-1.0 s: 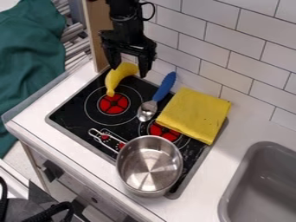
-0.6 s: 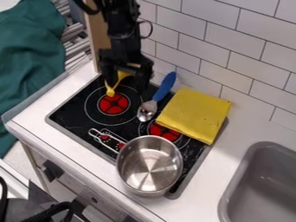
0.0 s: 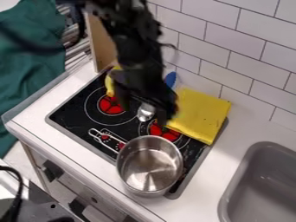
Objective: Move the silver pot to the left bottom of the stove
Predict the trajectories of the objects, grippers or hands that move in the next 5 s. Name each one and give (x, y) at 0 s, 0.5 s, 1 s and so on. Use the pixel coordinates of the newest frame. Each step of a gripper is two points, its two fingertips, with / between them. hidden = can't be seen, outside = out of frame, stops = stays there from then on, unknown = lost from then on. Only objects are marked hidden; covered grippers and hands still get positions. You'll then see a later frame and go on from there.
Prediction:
silver pot: (148, 165) (148, 165) (147, 164) (143, 162) (144, 161) (146, 158) (145, 158) (142, 154) (136, 136) (118, 108) (89, 94)
black robot gripper: (125, 110)/(162, 127) (172, 183)/(211, 201) (176, 169)/(215, 183) (168, 125)/(206, 134) (158, 135)/(194, 143) (150, 147)/(186, 156) (151, 155)/(182, 163) (154, 158)/(177, 164) (159, 149)/(165, 152) (145, 111)/(151, 112) (114, 93)/(119, 94)

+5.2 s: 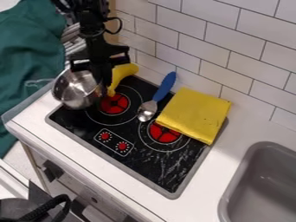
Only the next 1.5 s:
silver pot: (77, 89) (69, 97) (65, 104) (68, 110)
black robot gripper: (101, 86)/(107, 87) (94, 96)/(100, 97) (86, 101)/(99, 102) (76, 99)/(106, 99)

